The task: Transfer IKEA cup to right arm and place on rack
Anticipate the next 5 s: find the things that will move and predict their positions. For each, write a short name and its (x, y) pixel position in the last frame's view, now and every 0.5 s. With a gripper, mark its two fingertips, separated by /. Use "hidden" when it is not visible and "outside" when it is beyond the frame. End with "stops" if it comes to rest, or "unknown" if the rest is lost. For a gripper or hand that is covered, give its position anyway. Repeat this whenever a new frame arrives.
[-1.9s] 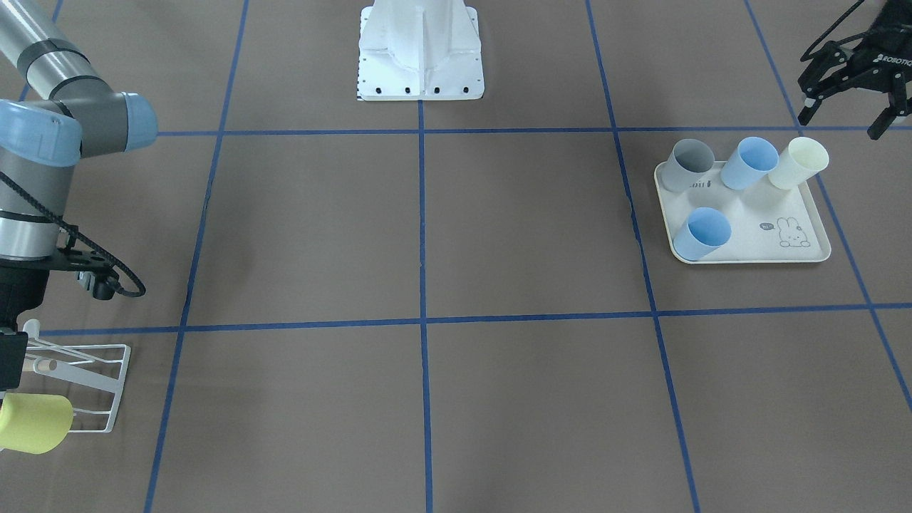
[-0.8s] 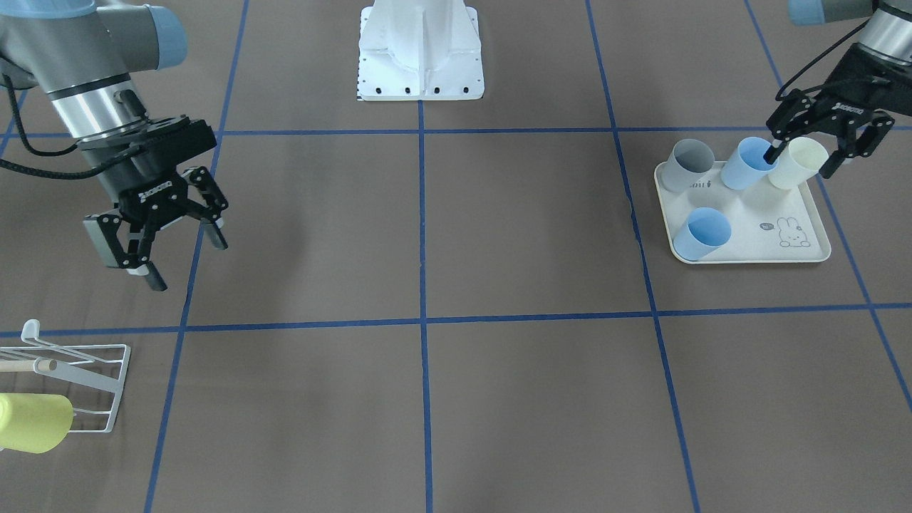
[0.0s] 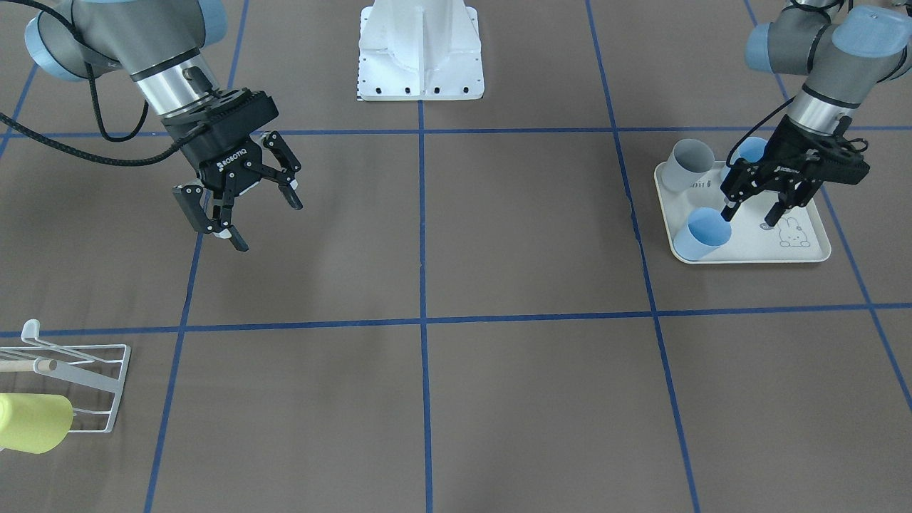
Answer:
light blue cup: (703, 234) (703, 234) (703, 234) (704, 235) (701, 220) (697, 205) (664, 183) (596, 152) (527, 122) (478, 103) (460, 101)
robot's left gripper: (768, 223)/(725, 217) (756, 232)/(726, 229) (737, 232)/(720, 230) (735, 234)/(726, 233) (738, 229)/(737, 229) (751, 206)/(750, 206) (694, 175)/(693, 175) (583, 130)/(582, 129) (533, 116)/(533, 116) (510, 111)/(509, 110) (491, 108)/(491, 107)
robot's right gripper: (295, 210)/(245, 248) (298, 208)/(250, 246) (298, 208)/(250, 246) (298, 208)/(250, 246) (301, 207)/(253, 244) (329, 195)/(289, 235) (380, 170)/(353, 211) (423, 142)/(400, 182) (436, 120)/(416, 161) (440, 112)/(422, 153) (442, 109)/(424, 150)

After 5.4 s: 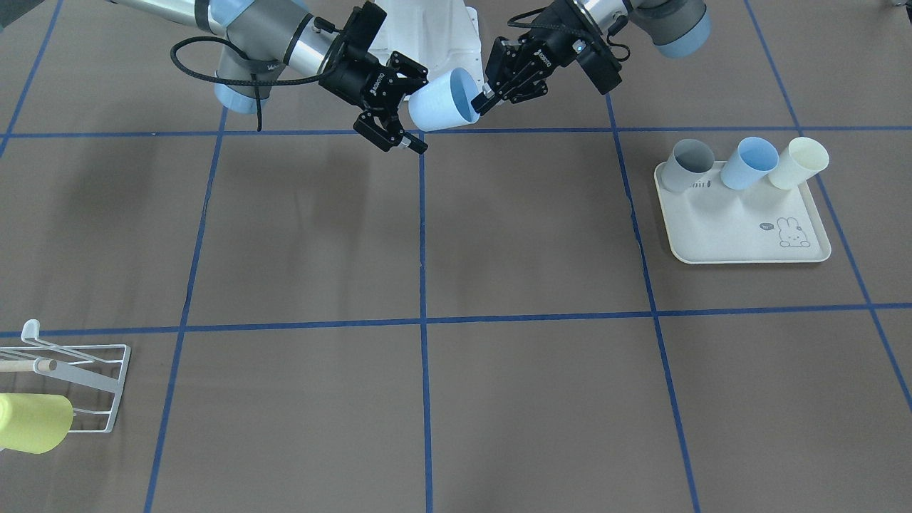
light blue cup: (445, 100) (442, 108) (438, 112) (435, 114) (415, 134) (369, 181) (251, 217) (106, 249) hidden hidden hidden
robot's left gripper: (477, 109)/(476, 109) (473, 118)/(472, 118) (472, 118)/(472, 118) (477, 121)/(467, 113) (527, 142)/(493, 121) (647, 150)/(601, 135) (793, 149)/(734, 133) (867, 146)/(802, 129) stops
robot's right gripper: (443, 106)/(425, 147) (443, 105)/(426, 146) (445, 106)/(430, 143) (447, 109)/(435, 138) (431, 129)/(417, 158) (381, 185)/(362, 210) (267, 214)/(248, 236) (85, 251)/(72, 275) outside outside outside

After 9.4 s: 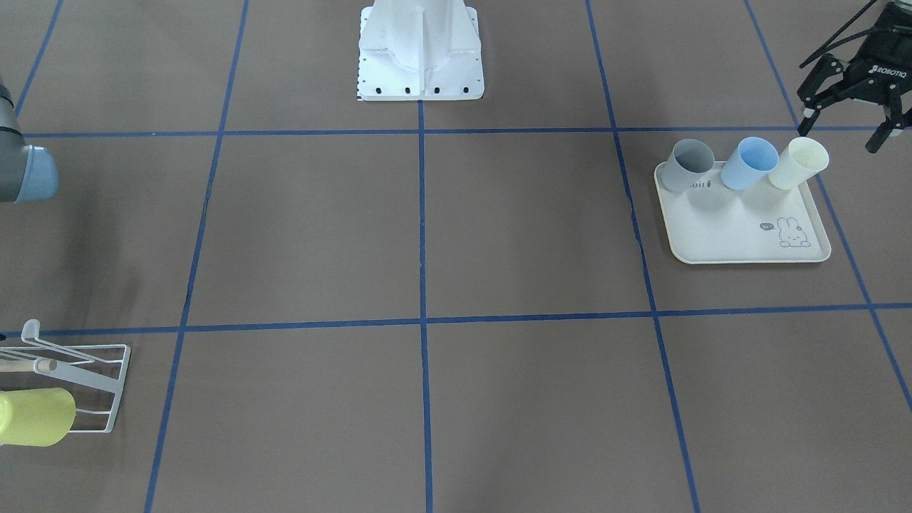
cream white cup: (798, 162) (798, 162) (798, 162) (798, 162) (798, 162) (798, 162) (798, 162) (798, 162) (798, 162) (815, 159) (831, 134)
robot's left gripper: (867, 151)/(803, 135) (867, 151)/(803, 136) (870, 165)/(808, 150) (878, 168)/(822, 157) (879, 159)/(826, 152) (876, 160)/(825, 153) (858, 162)/(812, 153) (834, 163)/(821, 160) (828, 161)/(826, 161) (841, 156)/(840, 156) (887, 130)/(886, 130)
robot's right gripper: outside outside (4, 316)/outside (171, 228)/(119, 270) (245, 196)/(198, 235) (264, 183)/(221, 223) (264, 182)/(223, 221) (265, 181)/(224, 221) (267, 181)/(225, 221) (285, 175)/(247, 215) (343, 152)/(314, 195)

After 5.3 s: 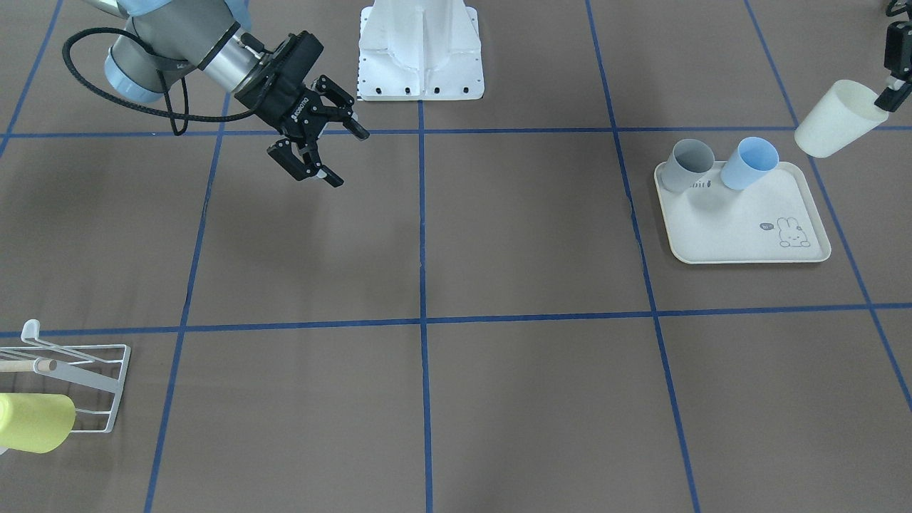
cream white cup: (839, 118) (707, 93) (588, 64) (505, 39) (469, 48) (458, 59) (447, 70) stops
robot's left gripper: (883, 109)/(882, 109) (775, 99)/(774, 98) (621, 67)/(620, 66) (542, 50)/(541, 49) (503, 62)/(502, 61) (487, 82)/(486, 81) (482, 85)/(481, 84) (480, 78)/(480, 77) (479, 85)/(479, 84) stops
robot's right gripper: (364, 139)/(340, 182) (414, 118)/(392, 156) (440, 86)/(421, 123) (441, 75)/(424, 114) (445, 70)/(428, 109) (447, 69)/(430, 108) (448, 68)/(431, 107) (448, 68)/(431, 107) (448, 68)/(430, 107) (447, 71)/(431, 108) (445, 83)/(433, 110)

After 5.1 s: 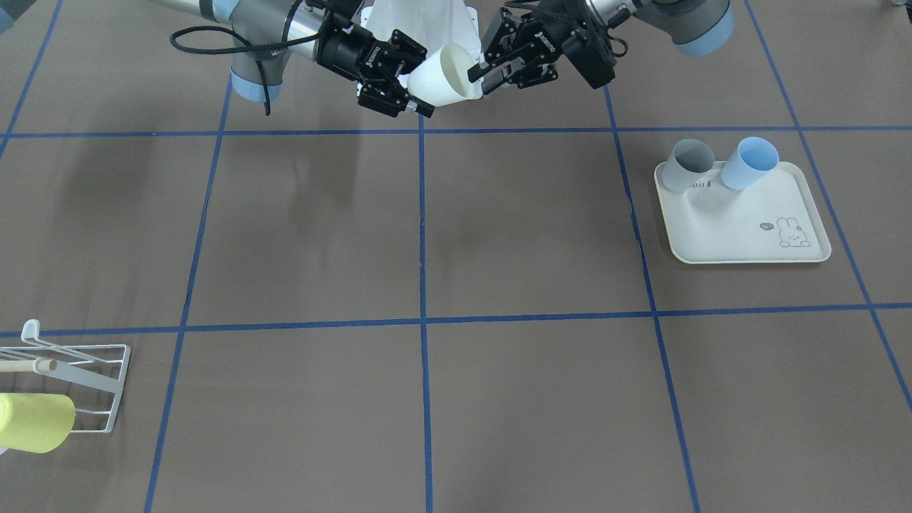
cream white cup: (443, 76) (432, 102) (407, 134) (354, 177) (308, 215) hidden hidden hidden hidden (4, 320) (9, 327)
robot's left gripper: (481, 87)/(472, 79) (511, 100)/(476, 70) (588, 132)/(546, 111) (725, 148)/(675, 130) (861, 156)/(801, 139) outside/(867, 134) stops
robot's right gripper: (445, 83)/(433, 110) (441, 95)/(428, 121) (410, 142)/(391, 166) (342, 200)/(319, 218) (236, 230)/(213, 244) outside outside outside outside outside outside

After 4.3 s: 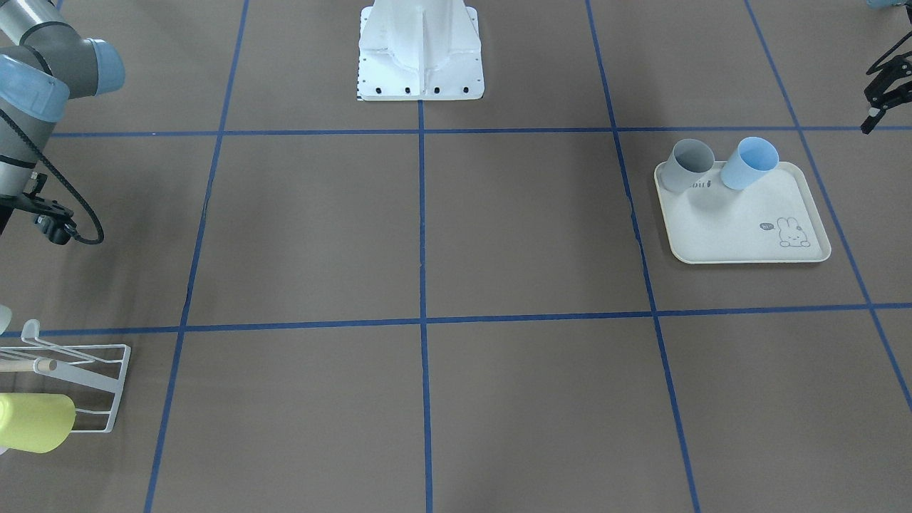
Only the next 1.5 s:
cream white cup: (1, 318) (7, 324) (12, 331) (17, 337)

